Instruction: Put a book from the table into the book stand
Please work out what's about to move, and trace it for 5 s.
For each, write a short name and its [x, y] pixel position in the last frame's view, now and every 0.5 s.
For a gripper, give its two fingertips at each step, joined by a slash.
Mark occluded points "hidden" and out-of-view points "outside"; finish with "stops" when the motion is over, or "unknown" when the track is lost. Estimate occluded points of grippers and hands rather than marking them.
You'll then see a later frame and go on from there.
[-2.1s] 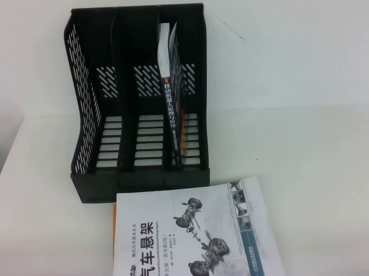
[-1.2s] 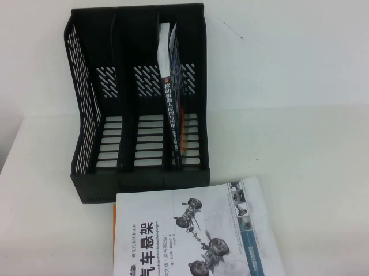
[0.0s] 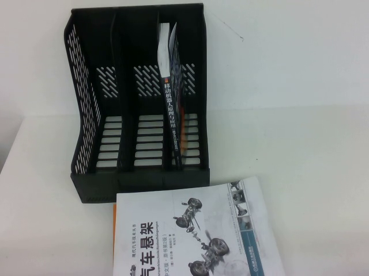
white book with car suspension cover: [193, 241] [193, 241] [193, 241] [193, 241] [193, 241] [193, 241] [193, 241] [193, 241] [193, 241] [165, 244] [164, 245]
robot's left gripper: outside outside outside outside outside outside outside [47, 234]/[47, 234] [55, 237]/[55, 237] [56, 237]/[56, 237] [47, 219]/[47, 219]
robot's right gripper: outside outside outside outside outside outside outside [314, 231]/[314, 231] [277, 230]/[277, 230] [245, 227]/[245, 227] [220, 230]/[220, 230]

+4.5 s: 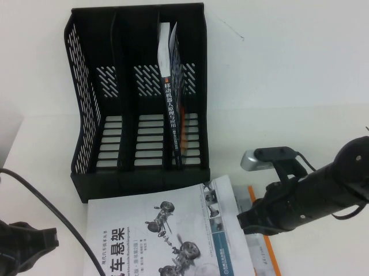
white book with car suspension cover: [165, 244] [164, 245] [163, 245] [155, 245] [150, 246] [149, 246] [147, 246] [146, 246] [146, 246] [128, 230] [106, 210]
robot's left gripper: [56, 237]/[56, 237] [47, 219]/[47, 219] [47, 228]/[47, 228] [69, 210]/[69, 210] [43, 210]/[43, 210] [41, 227]/[41, 227] [53, 234]/[57, 229] [69, 245]/[77, 224] [84, 246]/[92, 226] [101, 232]/[104, 226] [82, 198]/[85, 194]
robot's right gripper: [245, 227]/[245, 227] [220, 230]/[220, 230] [255, 220]/[255, 220] [237, 240]/[237, 240] [228, 240]/[228, 240] [252, 233]/[252, 232] [272, 242]/[273, 242] [282, 263]/[282, 263] [276, 255]/[277, 254] stops

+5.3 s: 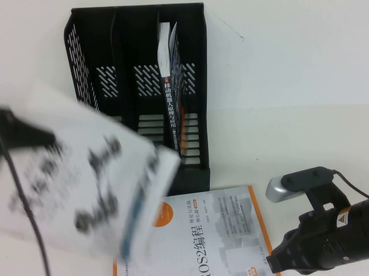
white book with car suspension cover: [82, 181] [36, 34] [30, 49] [47, 65] [65, 82] [82, 98] stops
robot's left gripper: [42, 131]/[47, 128] outside outside [16, 10]/[22, 6] [68, 50]/[79, 45] [26, 15]/[34, 13] outside outside [8, 240]/[8, 240] outside outside
robot's right gripper: [276, 257]/[276, 257] [278, 263]/[278, 263] outside outside outside [335, 257]/[335, 257] outside outside outside stops

